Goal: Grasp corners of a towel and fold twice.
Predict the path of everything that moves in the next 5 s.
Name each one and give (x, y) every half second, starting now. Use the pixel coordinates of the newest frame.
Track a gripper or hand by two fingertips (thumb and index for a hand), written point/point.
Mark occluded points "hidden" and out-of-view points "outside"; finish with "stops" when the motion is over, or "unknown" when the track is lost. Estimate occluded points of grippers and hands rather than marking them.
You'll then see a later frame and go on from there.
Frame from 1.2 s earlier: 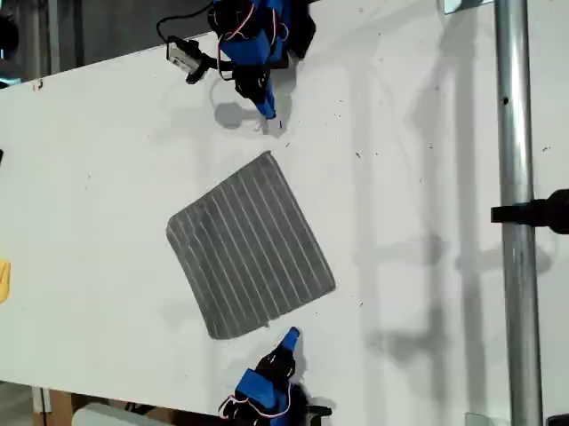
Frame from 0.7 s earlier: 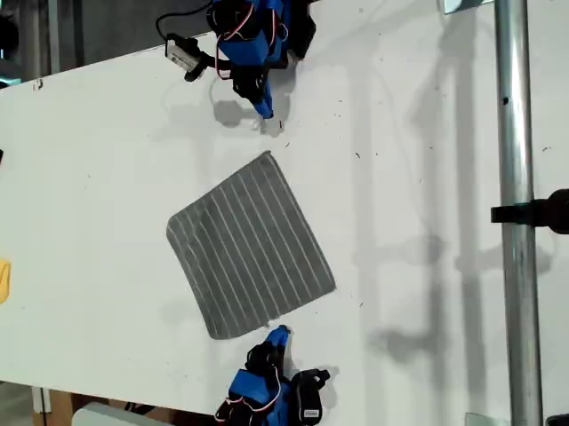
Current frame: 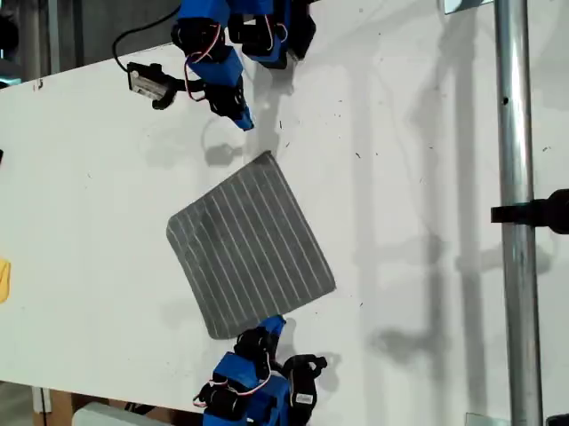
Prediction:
gray striped towel: (250, 248) (250, 248) (250, 248) (250, 246) (250, 244) (250, 245) (251, 245) (253, 241) (241, 248) (226, 259) (222, 265)
robot's left gripper: (278, 313)/(278, 313) (290, 290)/(290, 290) (292, 293)/(292, 293) (293, 297)/(293, 297) (297, 277)/(295, 289) (315, 268)/(310, 285) (319, 271)/(319, 274) (315, 258)/(314, 258) (286, 274)/(286, 274) (226, 311)/(226, 311) (236, 316)/(236, 316)
robot's right gripper: (246, 121)/(246, 121) (236, 149)/(237, 157) (256, 149)/(264, 169) (260, 154)/(260, 155) (261, 158)/(261, 158) (262, 158)/(262, 159) (261, 160)/(261, 161) (262, 161)/(262, 162) (230, 184)/(230, 184) (169, 216)/(169, 216) (173, 205)/(173, 205)

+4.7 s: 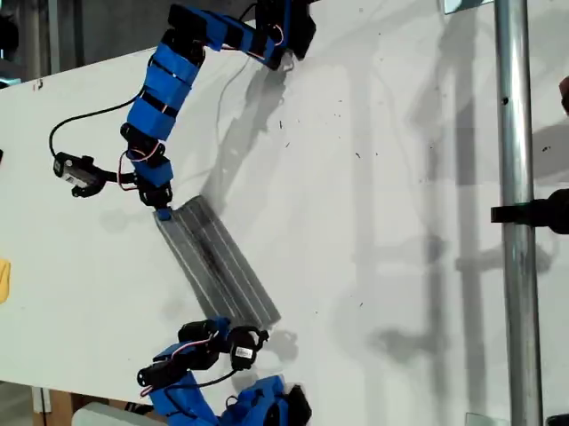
gray striped towel: (218, 265) (225, 265) (222, 255) (216, 238) (214, 236) (214, 236) (221, 248) (227, 207) (240, 169) (236, 190) (236, 190)
hand: (565, 97)/(562, 84) outside (551, 142)/(539, 134) outside outside (552, 85)/(533, 52) outside outside outside outside outside
robot's left gripper: (229, 321)/(229, 321) (242, 312)/(242, 313) (254, 320)/(253, 336) (272, 348)/(273, 356) (295, 339)/(295, 340) (307, 336)/(307, 336) stops
robot's right gripper: (159, 209)/(159, 210) (188, 202)/(188, 202) (192, 198)/(193, 202) (189, 154)/(188, 175) (218, 98)/(211, 124) (187, 135)/(186, 162) (198, 183)/(203, 206) (220, 149)/(220, 150) (225, 121)/(225, 121) (208, 205)/(207, 219) (226, 135)/(226, 136)

